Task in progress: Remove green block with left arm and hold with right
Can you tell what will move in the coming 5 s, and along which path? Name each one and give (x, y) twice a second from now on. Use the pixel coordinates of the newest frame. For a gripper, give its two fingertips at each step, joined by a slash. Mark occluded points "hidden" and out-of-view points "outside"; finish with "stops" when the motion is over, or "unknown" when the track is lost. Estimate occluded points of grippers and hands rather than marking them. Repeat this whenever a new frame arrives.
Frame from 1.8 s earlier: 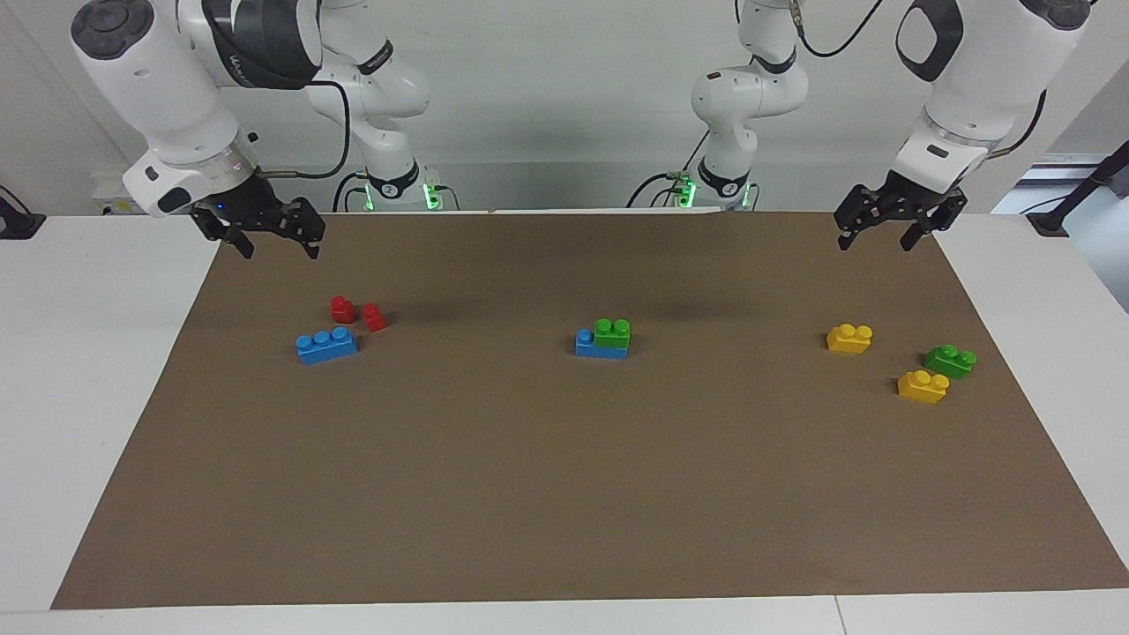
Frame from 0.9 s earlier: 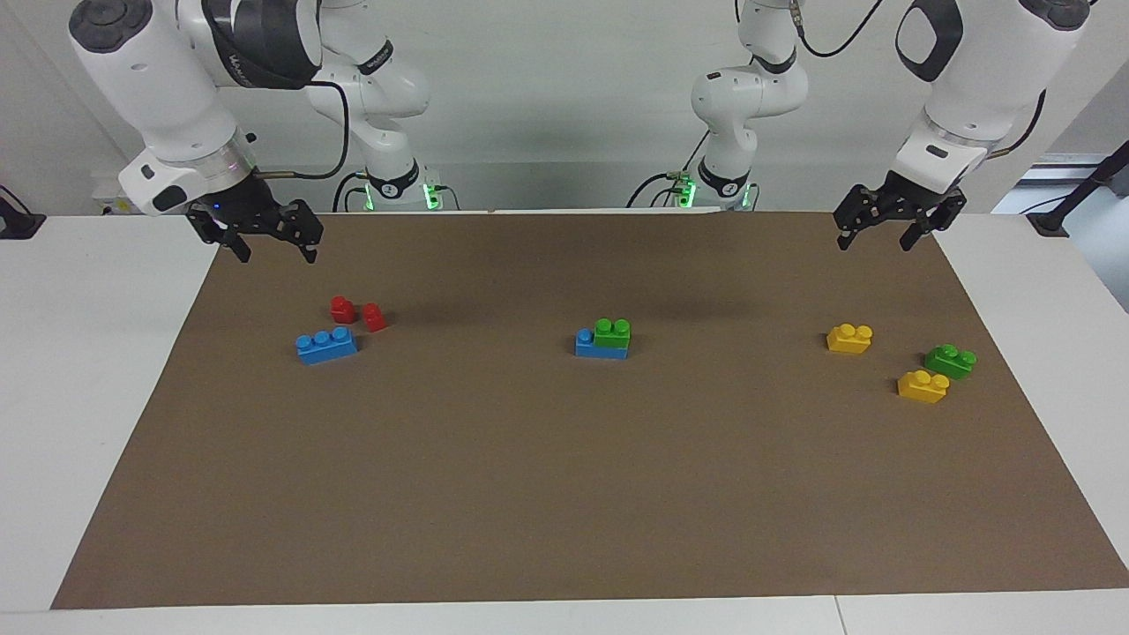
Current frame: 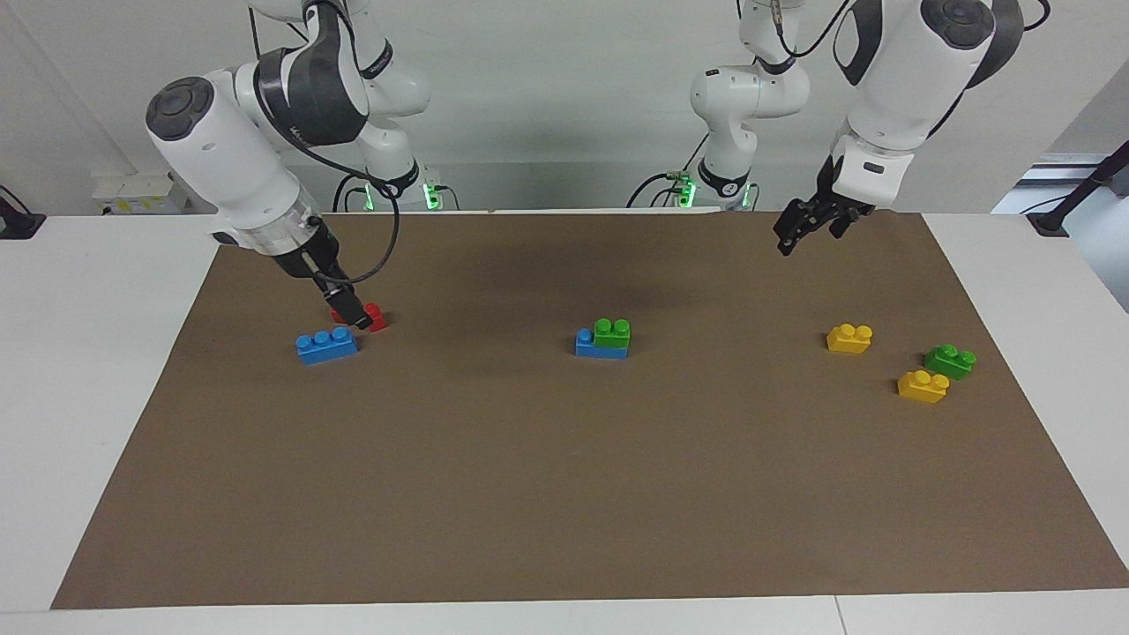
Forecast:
robot's left gripper: (788, 251)/(835, 234) (723, 260)/(748, 228) (678, 271)/(684, 235) (643, 307)/(639, 269) (633, 329)/(627, 289) (631, 340)/(623, 300) (621, 345)/(615, 306) (625, 348)/(618, 310) stops
robot's right gripper: (346, 287)/(368, 324) (445, 300)/(448, 345) (487, 302)/(485, 346) (513, 305)/(509, 348) (535, 305)/(532, 346) (548, 312)/(549, 351) (564, 316)/(565, 354) (579, 320)/(582, 357) (583, 326)/(588, 363) (582, 333)/(585, 364) (582, 346)/(583, 360)

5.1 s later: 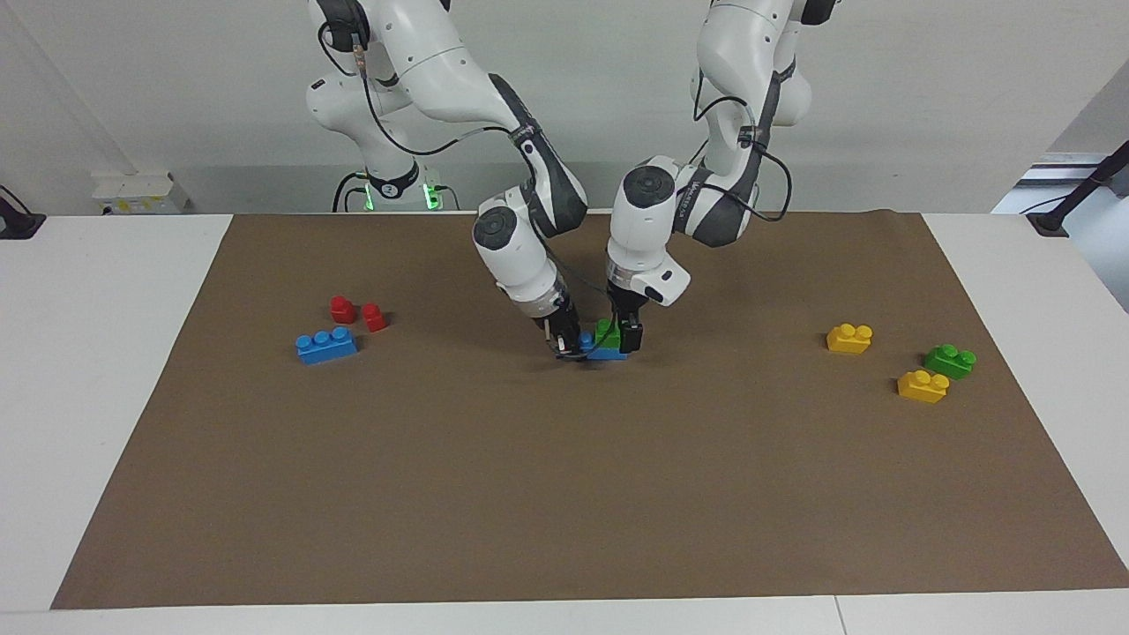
long blue brick: (603, 347) (603, 347) (603, 347) (603, 347) (595, 350) (534, 353) (418, 364) (369, 375) stops
green brick: (614, 335) (614, 335) (615, 335) (623, 329) (670, 329) (739, 339) (795, 343) (833, 354) (839, 375) (842, 389) (843, 393)
robot's left gripper: (626, 353)/(617, 315) (623, 351)/(617, 325) (622, 349)/(618, 336) (631, 341)/(627, 327) (679, 341)/(674, 327) (752, 353)/(747, 338) (808, 356)/(804, 341) (846, 369)/(843, 354) (853, 390)/(851, 376) (857, 406)/(856, 391) (852, 410)/(854, 396)
robot's right gripper: (582, 346)/(583, 360) (583, 346)/(583, 360) (583, 346)/(583, 360) (584, 346)/(584, 360) (577, 350)/(577, 364) (518, 354)/(520, 370) (399, 369)/(401, 385) (349, 381)/(350, 397) (355, 384)/(355, 400) (355, 386)/(355, 403) (348, 369)/(349, 411)

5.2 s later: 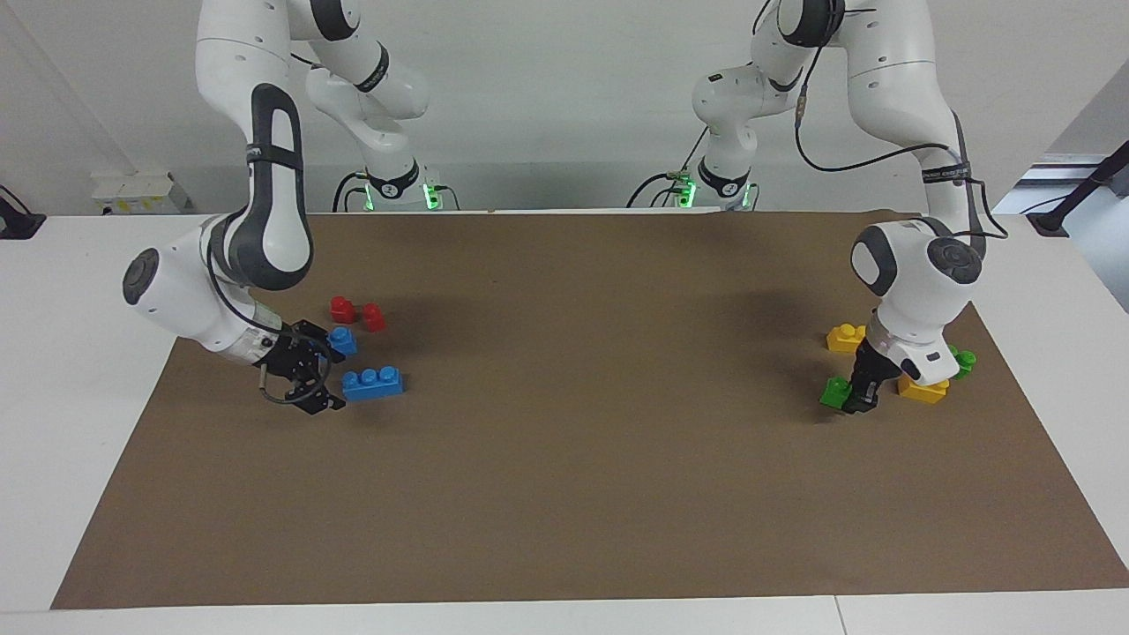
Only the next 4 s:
robot's left gripper: (852, 411)/(853, 395) (853, 420)/(861, 384) (867, 410)/(884, 376) (863, 371)/(899, 348) (852, 325)/(903, 314) (848, 284)/(900, 275) (848, 282)/(901, 273) (844, 272)/(897, 263) (841, 240)/(896, 232)
robot's right gripper: (343, 364)/(343, 406) (304, 327)/(315, 366) (247, 283)/(289, 304) (239, 254)/(297, 258) (235, 251)/(293, 254) (220, 252)/(281, 257) stops

